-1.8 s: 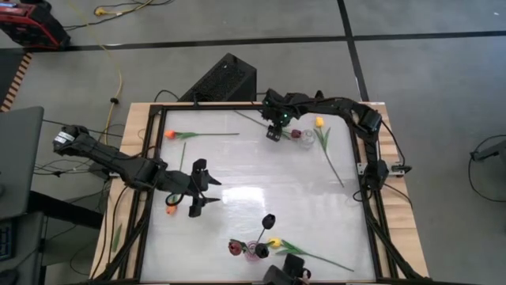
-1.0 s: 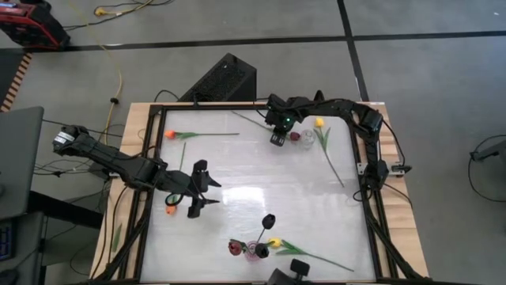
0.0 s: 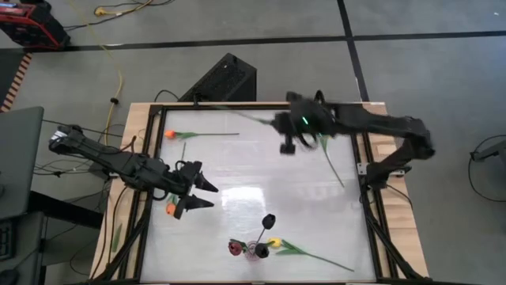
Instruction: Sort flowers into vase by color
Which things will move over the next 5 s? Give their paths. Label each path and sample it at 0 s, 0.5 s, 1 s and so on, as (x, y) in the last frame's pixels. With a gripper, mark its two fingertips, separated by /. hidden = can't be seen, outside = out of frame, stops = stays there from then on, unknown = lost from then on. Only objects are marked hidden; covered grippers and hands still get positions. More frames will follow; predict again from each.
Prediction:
dark red tulip: (267, 122) (278, 199) (281, 219) (260, 182) (240, 166) (231, 160) (231, 158) (233, 162) (231, 159) (216, 150) (207, 168)
robot's left gripper: (218, 191)/(214, 204) (218, 194)/(216, 203) (220, 190)/(218, 198) (218, 177)/(218, 184) (221, 165)/(221, 170) (222, 166)/(222, 171) (225, 172)/(226, 176) (226, 174)/(226, 175) (227, 168)/(227, 168) (222, 154)/(222, 154) (215, 180)/(215, 180)
robot's right gripper: (270, 125)/(270, 124) (285, 191)/(285, 191) (284, 209)/(284, 209) (265, 168)/(265, 168) (247, 156)/(246, 156) (237, 149)/(237, 149) (237, 149)/(236, 149) (236, 156)/(234, 155) (241, 166)/(236, 161) (279, 178)/(274, 168) (293, 191)/(290, 183)

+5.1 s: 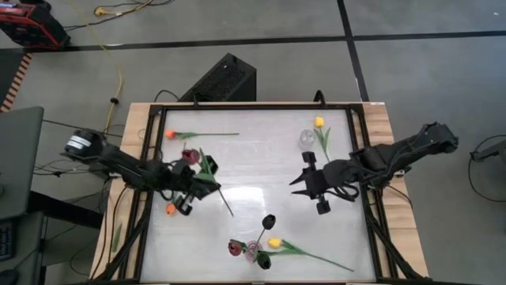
dark red tulip: (206, 173) (226, 195) (232, 210) (237, 218) (242, 221) (244, 234) (249, 239) (249, 242) (249, 244) stops
black tulip: (264, 230) (264, 230) (264, 230) (264, 230) (264, 230) (255, 230) (257, 229) (257, 227) (255, 226) (253, 225) (251, 224)
robot's left gripper: (219, 186)/(219, 186) (240, 211)/(240, 211) (244, 216)/(244, 216) (250, 228)/(250, 228) (252, 231)/(252, 231) (251, 240)/(251, 240) (254, 241)/(254, 241) (253, 243)/(253, 243) (251, 247)/(251, 247) stops
robot's right gripper: (292, 193)/(290, 185) (285, 211)/(283, 203) (283, 216)/(281, 208) stops

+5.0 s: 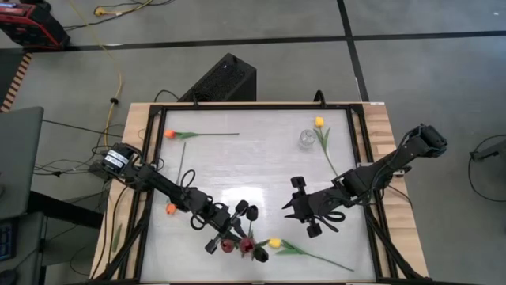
yellow tulip: (300, 252) (300, 252) (300, 252) (300, 252) (300, 252) (300, 252) (300, 252) (286, 196) (300, 121) (319, 100) (318, 101)
robot's left gripper: (250, 244)/(249, 245) (250, 241)/(244, 247) (245, 237)/(239, 243) (225, 232)/(221, 239) (221, 224)/(218, 231) (224, 225)/(220, 232) (229, 219)/(227, 226) (236, 217)/(234, 224) (239, 208)/(237, 215) (244, 202)/(243, 209) (244, 199)/(243, 206)
robot's right gripper: (285, 217)/(283, 209) (286, 217)/(283, 209) (286, 217)/(284, 209) (297, 229)/(296, 222) (303, 253)/(304, 246) (309, 258)/(311, 252) (311, 257)/(312, 255) (288, 208)/(288, 208) (302, 124)/(302, 124) (315, 111)/(315, 111) (315, 108)/(315, 108)

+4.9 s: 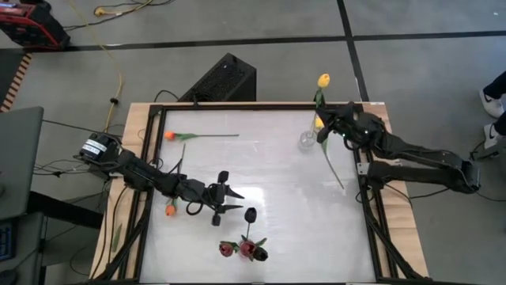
yellow tulip: (319, 101) (314, 105) (309, 109) (304, 113) stops
yellow tulip: (326, 148) (326, 148) (326, 148) (326, 148) (326, 148) (326, 148) (324, 148) (328, 126) (329, 111) (329, 99) (328, 91)
robot's right gripper: (315, 109)/(315, 109) (312, 109)/(312, 109) (310, 120)/(313, 117) (322, 142)/(328, 137) (325, 156)/(330, 153) (323, 158)/(328, 155) (327, 158)/(327, 157) (329, 138)/(329, 138) (324, 107)/(324, 107) (322, 103)/(322, 103) (319, 102)/(319, 102)

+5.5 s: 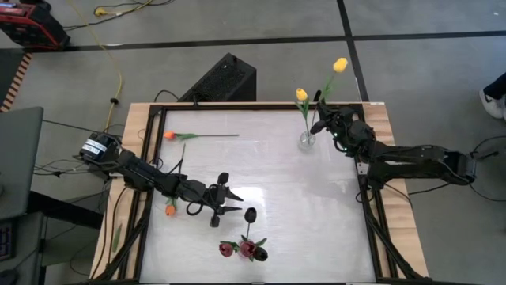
yellow tulip: (327, 92) (324, 94) (319, 98) (318, 101) stops
orange tulip: (176, 187) (176, 187) (176, 187) (176, 187) (176, 187) (176, 187) (176, 187) (177, 187) (184, 187) (215, 183) (230, 182)
robot's left gripper: (244, 201)/(242, 208) (243, 201)/(242, 208) (243, 201)/(242, 208) (243, 202)/(242, 209) (242, 203)/(241, 210) (214, 169)/(217, 174) (178, 176)/(183, 179) (176, 177)/(182, 180) (182, 181)/(182, 181) (232, 175)/(232, 175) (237, 175)/(237, 175)
robot's right gripper: (318, 103)/(318, 103) (316, 104)/(316, 104) (311, 110)/(312, 109) (310, 119)/(314, 116) (312, 131)/(319, 124) (300, 161)/(302, 153) (289, 183)/(290, 174) (288, 187)/(289, 178) (287, 186)/(288, 178) (277, 195)/(276, 186) (255, 176)/(253, 171)

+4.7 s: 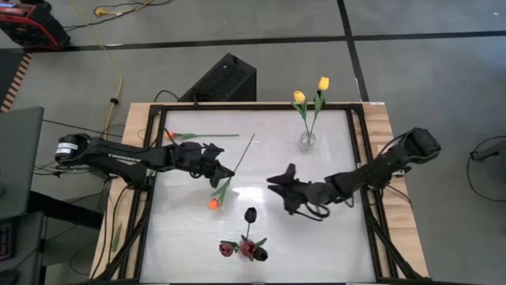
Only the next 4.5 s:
orange tulip: (228, 181) (233, 183) (238, 184) (241, 186) (244, 189) (297, 143) (310, 118) (306, 116) (305, 117) (294, 112)
robot's left gripper: (235, 173)/(235, 173) (238, 176)/(238, 176) (247, 176)/(247, 176) (246, 174)/(246, 174) (244, 165)/(245, 168) (240, 155)/(242, 158) (240, 157)/(242, 161) (240, 160)/(242, 163) stops
robot's right gripper: (269, 185)/(268, 179) (248, 173)/(246, 168) (246, 172)/(244, 167) (247, 172)/(246, 171) (256, 180)/(256, 180) (295, 146)/(295, 146) (307, 124)/(307, 124) (305, 122)/(305, 121) (304, 124)/(305, 122) (304, 123)/(309, 117)

